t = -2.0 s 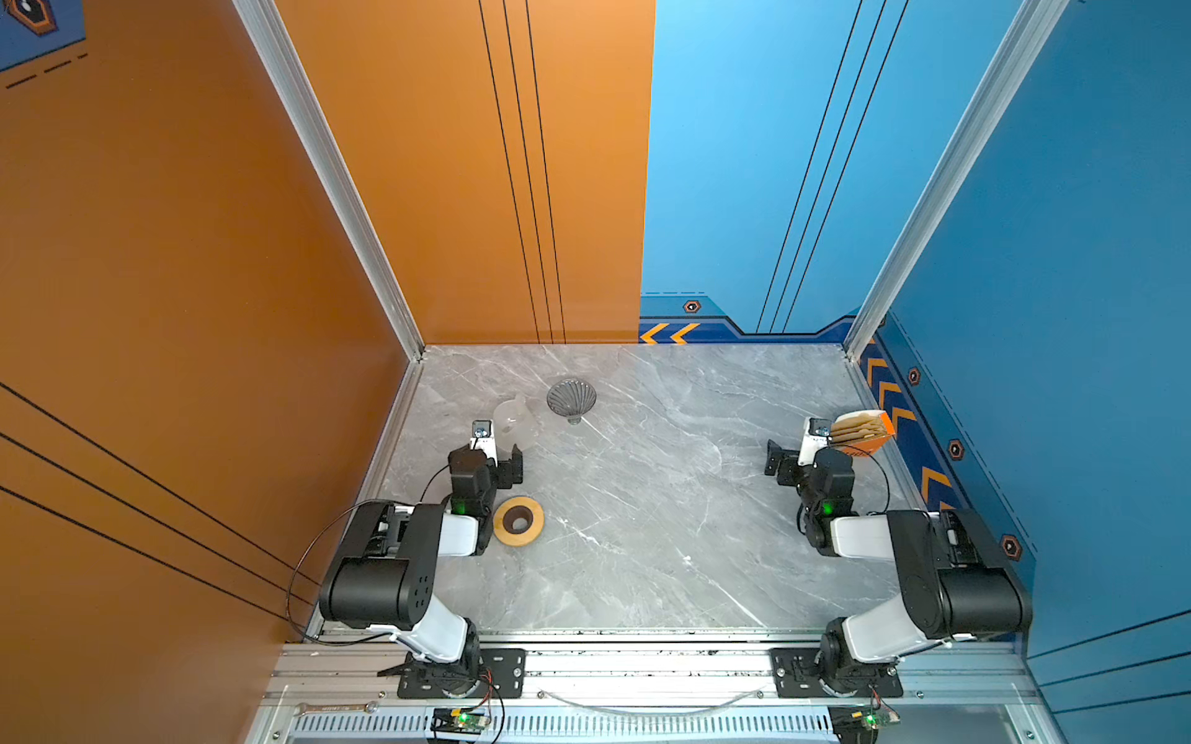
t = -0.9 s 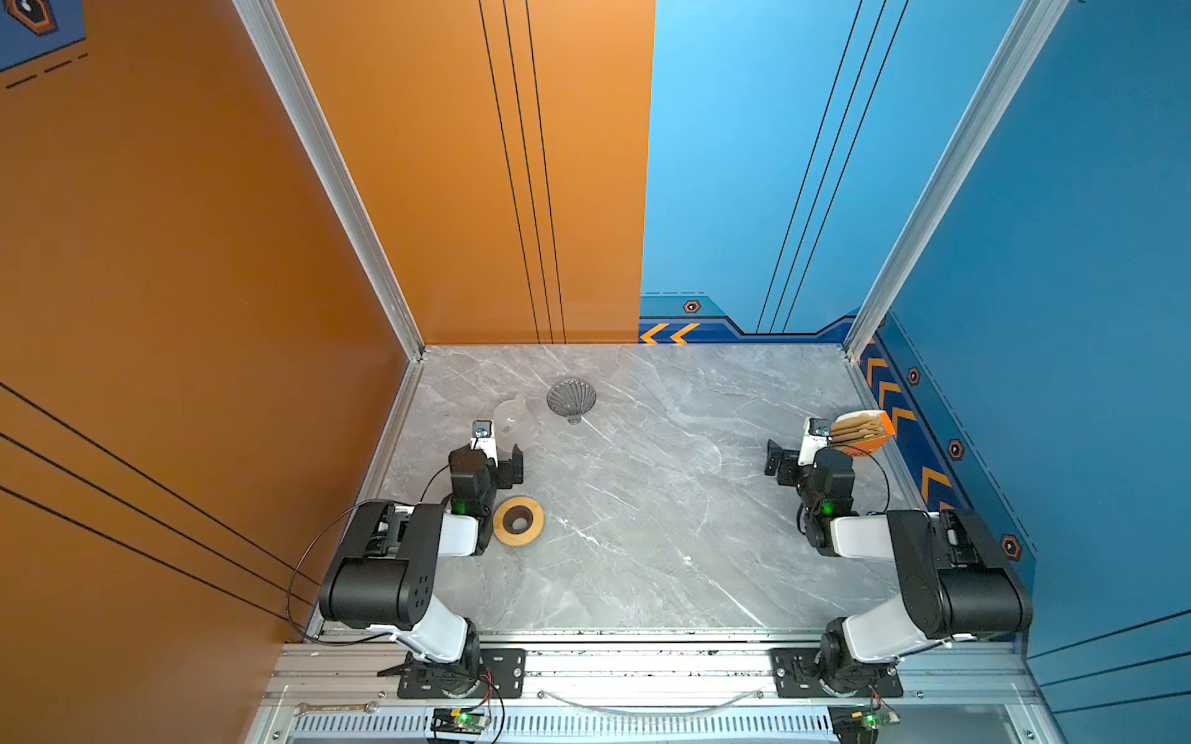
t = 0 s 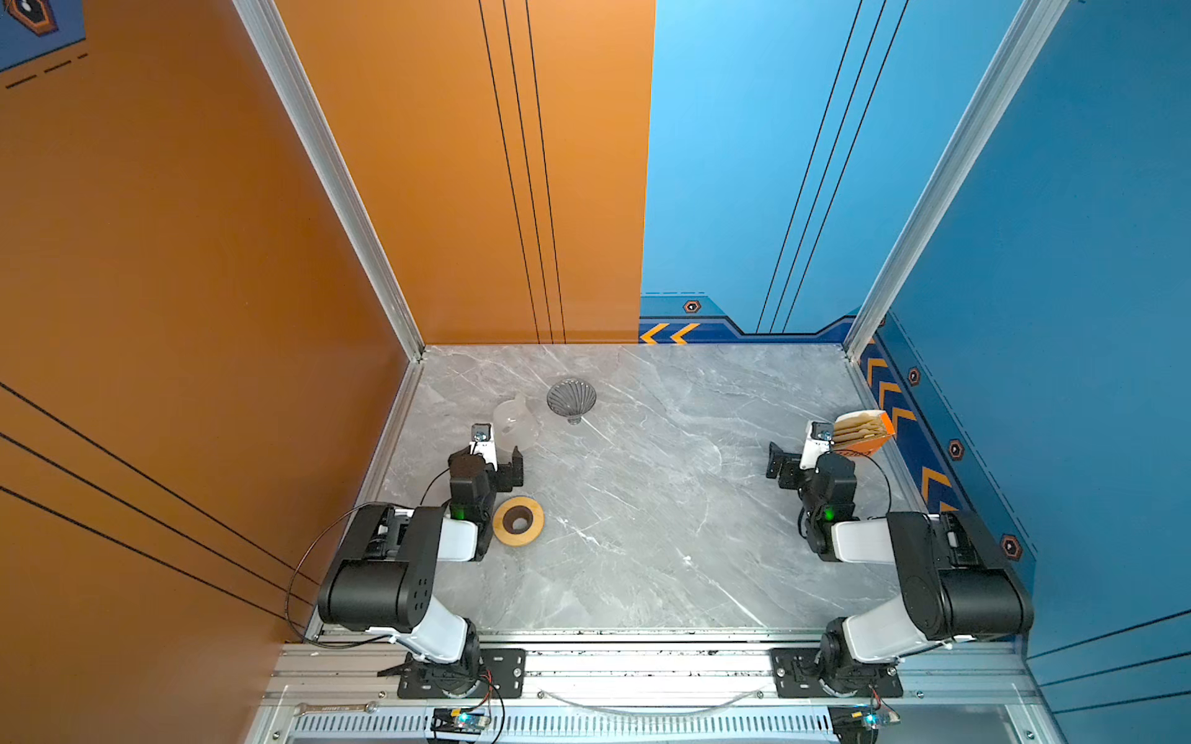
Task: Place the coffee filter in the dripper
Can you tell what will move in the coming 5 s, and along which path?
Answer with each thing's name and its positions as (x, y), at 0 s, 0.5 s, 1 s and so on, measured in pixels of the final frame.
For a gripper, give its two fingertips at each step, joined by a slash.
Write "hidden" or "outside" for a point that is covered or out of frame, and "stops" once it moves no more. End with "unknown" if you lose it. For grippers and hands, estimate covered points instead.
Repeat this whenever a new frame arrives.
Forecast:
robot's left gripper: (472, 449)/(516, 450) (463, 436)/(511, 434) (463, 423)/(512, 417) (489, 412)/(537, 413) (507, 406)/(548, 412) (523, 408)/(544, 413) (525, 418)/(541, 422) (524, 417)/(538, 421) (526, 421)/(535, 423) (529, 425)/(533, 426) (541, 437)/(545, 439)
robot's right gripper: (774, 445)/(820, 450) (772, 430)/(821, 433) (743, 430)/(789, 435) (728, 445)/(771, 451) (731, 448)/(772, 456) (730, 449)/(771, 457) (731, 451)/(772, 460) stops

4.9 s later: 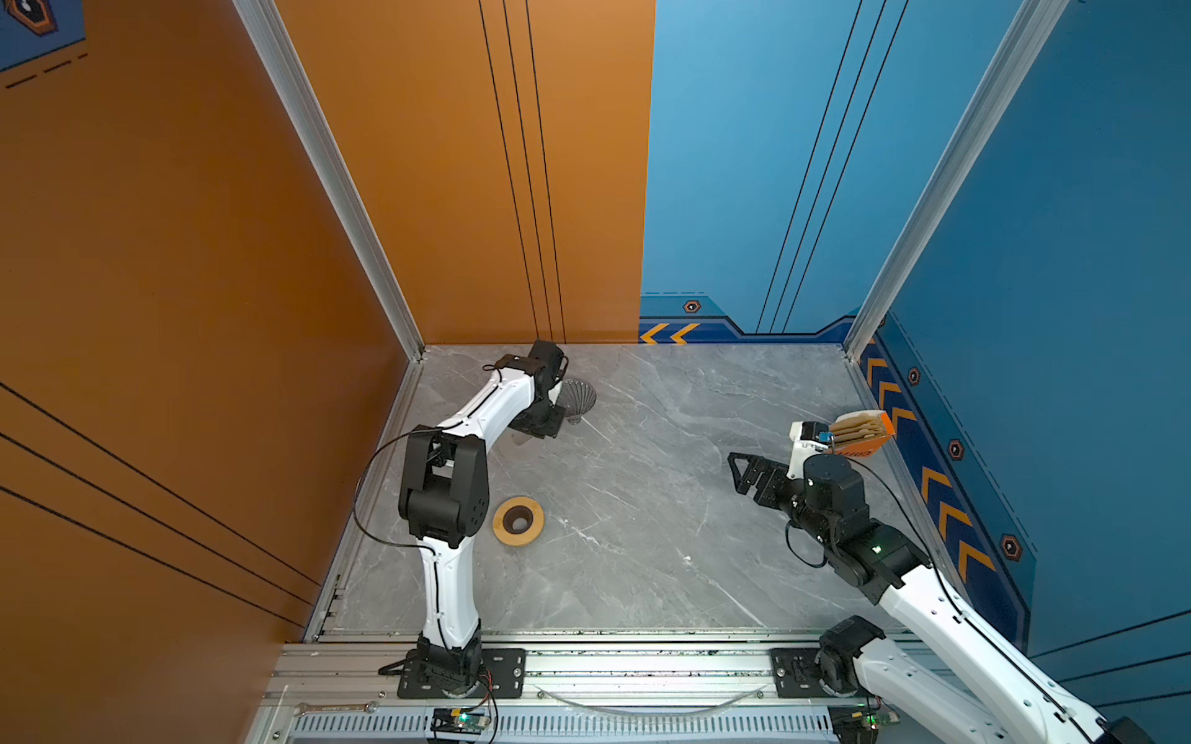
clear glass carafe: (521, 424) (542, 435) (594, 448) (612, 454) (631, 461) (649, 467) stops
robot's left gripper: (539, 433)/(543, 434) (561, 444)/(564, 445) (612, 450)/(616, 451) (647, 466)/(651, 467) (665, 474)/(669, 475) (670, 472)/(678, 475) (667, 459)/(693, 469) (668, 435)/(708, 464) (649, 438)/(686, 462) (644, 430)/(682, 445) (642, 429)/(680, 443)
robot's right gripper: (732, 457)/(774, 469) (735, 458)/(776, 470) (741, 460)/(782, 473) (741, 463)/(782, 476) (742, 466)/(783, 479) (742, 466)/(784, 479) (746, 470)/(788, 484) (792, 454)/(832, 483) (847, 430)/(869, 455) (877, 435)/(891, 452) (878, 433)/(889, 446)

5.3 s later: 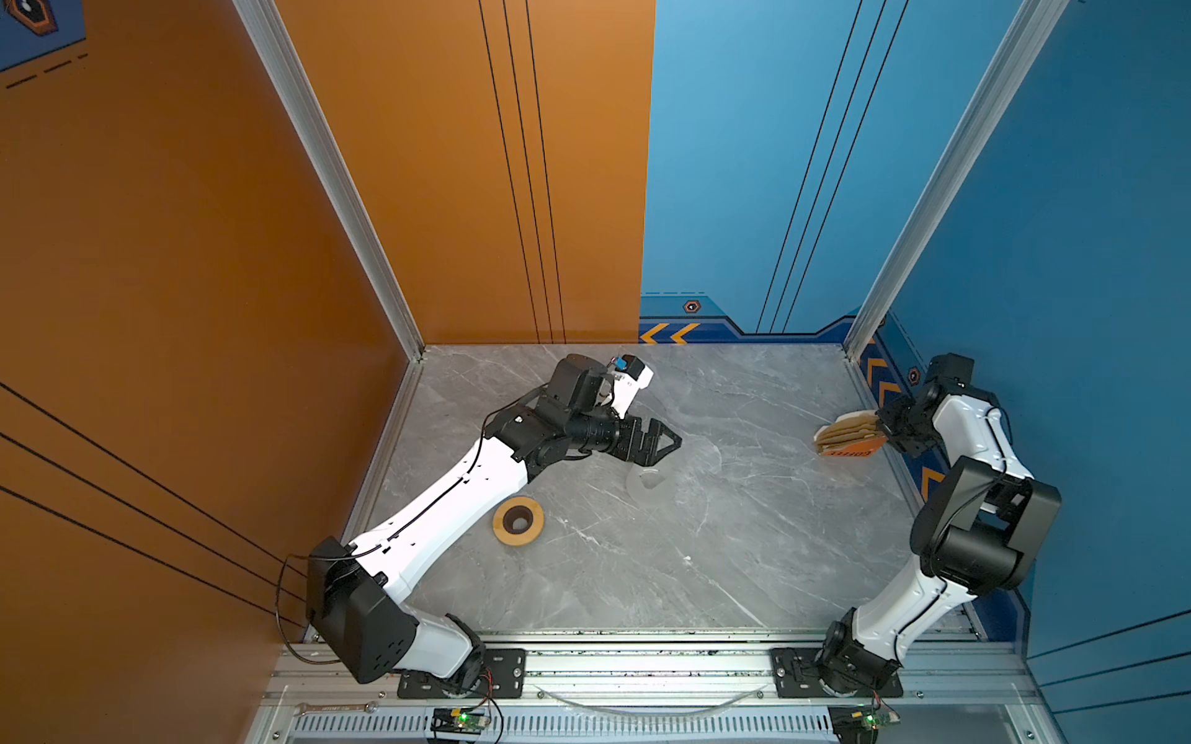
orange pack of coffee filters: (856, 433) (855, 433) (849, 433) (831, 430) (798, 425) (761, 418) (752, 422) stops
robot's left gripper: (642, 429)/(679, 443) (642, 430)/(679, 444) (642, 430)/(679, 443) (641, 429)/(679, 443) (641, 429)/(679, 442) (641, 429)/(679, 442) (641, 429)/(679, 442) (640, 428)/(677, 441) (630, 422)/(668, 432) (596, 421)/(639, 429) (519, 475)/(561, 459)
robot's right gripper: (881, 430)/(890, 441) (881, 436)/(888, 444) (879, 438)/(882, 441) (864, 434)/(866, 436) (830, 409)/(832, 411) (785, 404)/(786, 404) (770, 403)/(776, 404) (771, 403)/(783, 406) (761, 413)/(780, 416) (721, 455)/(744, 454) (667, 503)/(688, 495)

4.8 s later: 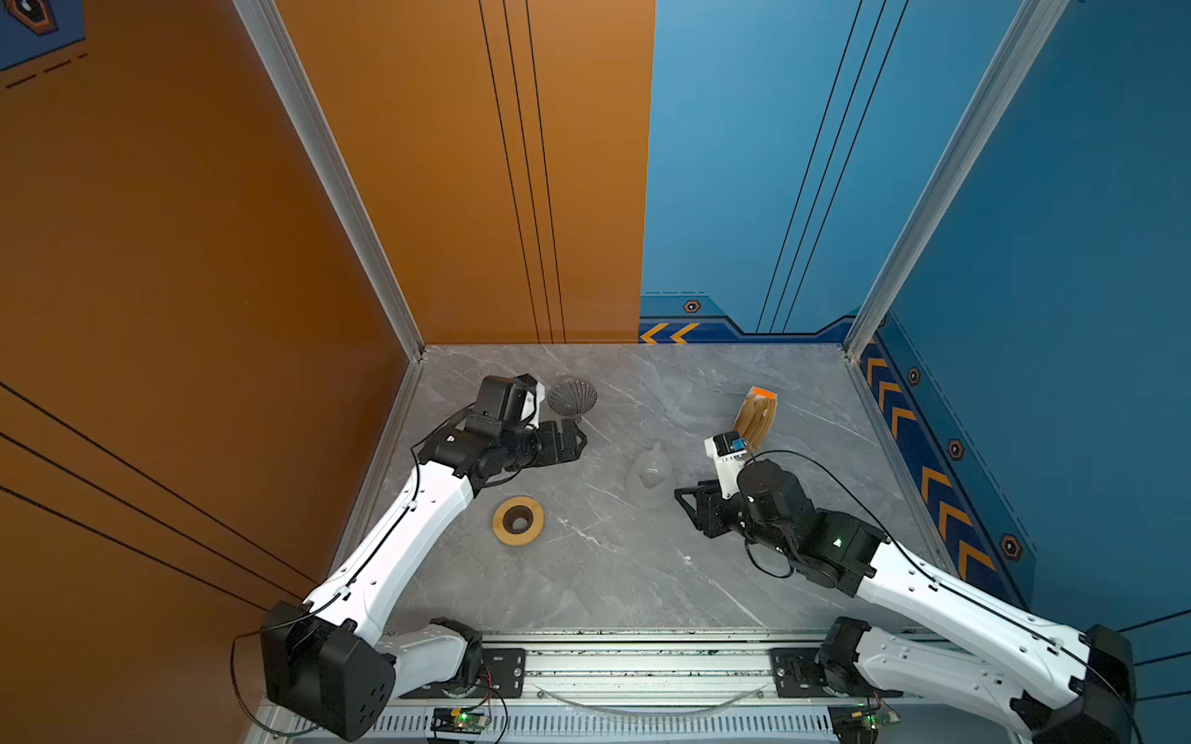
wooden dripper ring: (517, 521) (517, 521) (517, 521) (518, 521) (519, 520) (520, 518) (522, 516) (526, 512) (530, 507) stops
robot's left gripper: (542, 450)/(585, 441) (496, 524)/(533, 495) (493, 548)/(524, 511) (498, 547)/(522, 514) (506, 544)/(524, 517) (509, 538)/(524, 513) (512, 530)/(523, 511) (514, 526)/(521, 514) (515, 522)/(520, 513) (516, 512)/(520, 506) (521, 507)/(525, 502)
robot's right gripper: (679, 492)/(699, 486) (643, 517)/(667, 505) (595, 541)/(631, 512) (582, 547)/(618, 515) (579, 545)/(616, 514) (579, 541)/(615, 511) (578, 542)/(615, 513) (578, 542)/(615, 513) (578, 542)/(615, 513) (579, 544)/(615, 515) (590, 508)/(608, 502)

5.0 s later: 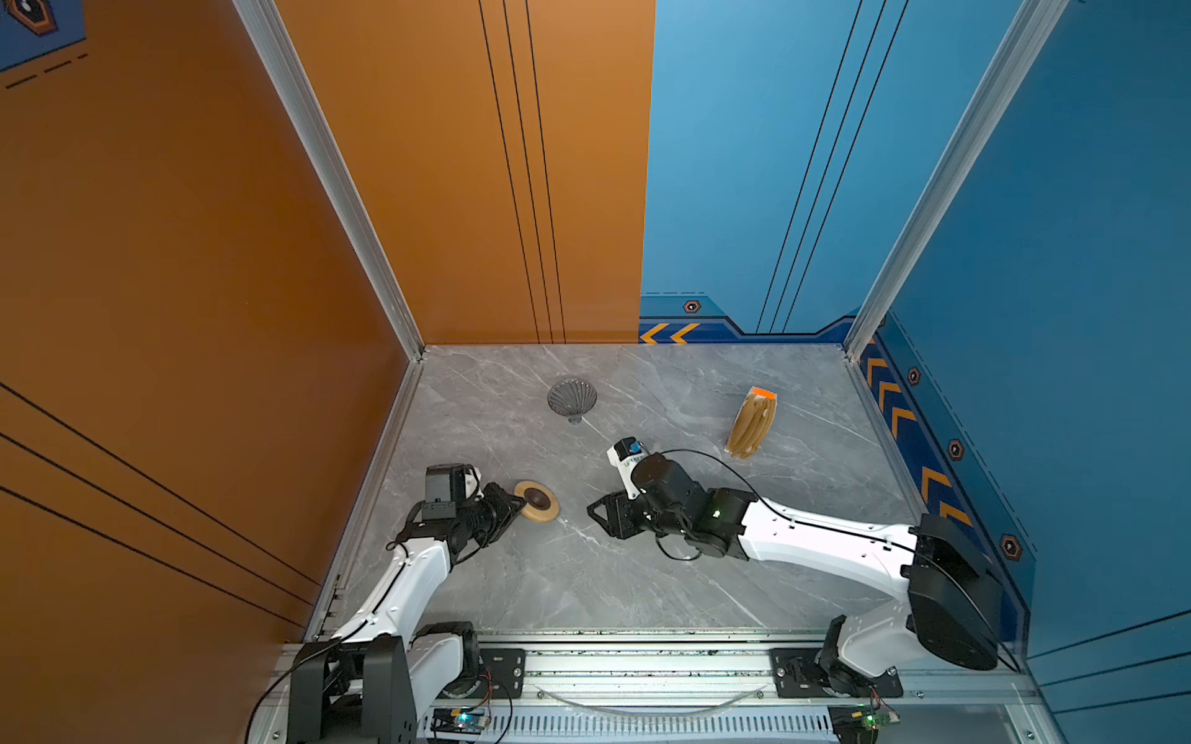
wooden dripper ring: (534, 500) (557, 516) (562, 519) (564, 519) (564, 519) (564, 519) (566, 510) (583, 482) (601, 454) (633, 447) (655, 445)
robot's left gripper: (521, 507)/(524, 502) (539, 520)/(544, 515) (546, 522)/(551, 517) (549, 520)/(554, 516) (552, 524)/(560, 518) (554, 523)/(560, 519) (554, 513)/(558, 510) (566, 481)/(570, 478) (588, 460)/(591, 458) (626, 455)/(629, 452) (642, 449)/(645, 446)
robot's right gripper: (590, 511)/(610, 503) (579, 507)/(587, 506) (585, 530)/(589, 529) (588, 527)/(591, 527) (588, 527)/(591, 527) (587, 527)/(590, 527) (587, 519)/(592, 518) (601, 496)/(619, 488) (635, 497)/(682, 476) (692, 464)/(737, 453) (707, 471)/(751, 462)

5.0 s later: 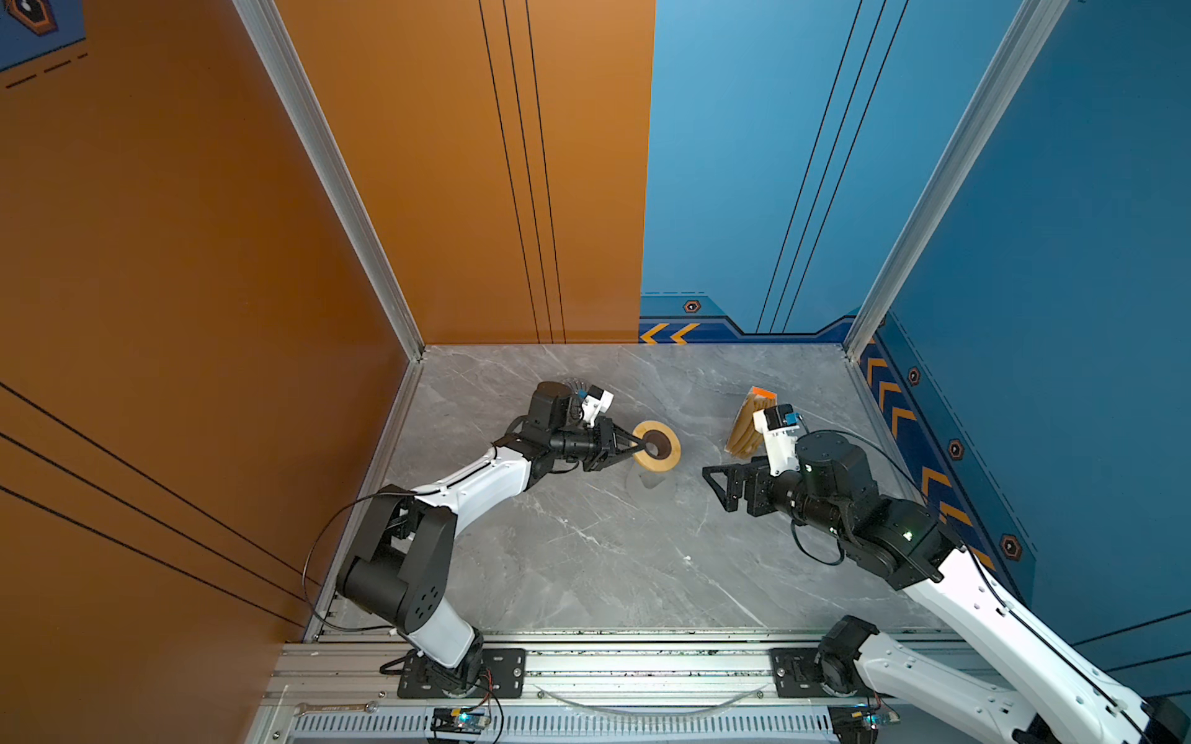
robot's left gripper: (642, 449)/(645, 446) (643, 458)/(646, 455) (643, 462)/(646, 460) (642, 466)/(645, 463) (642, 459)/(645, 456) (639, 459)/(643, 456) (637, 463)/(640, 459) (634, 465)/(639, 461) (629, 465)/(635, 459) (623, 469)/(630, 463) (622, 472)/(630, 464)
robot's right gripper: (707, 471)/(751, 462) (702, 476)/(746, 468) (699, 478)/(743, 470) (692, 485)/(736, 474) stops

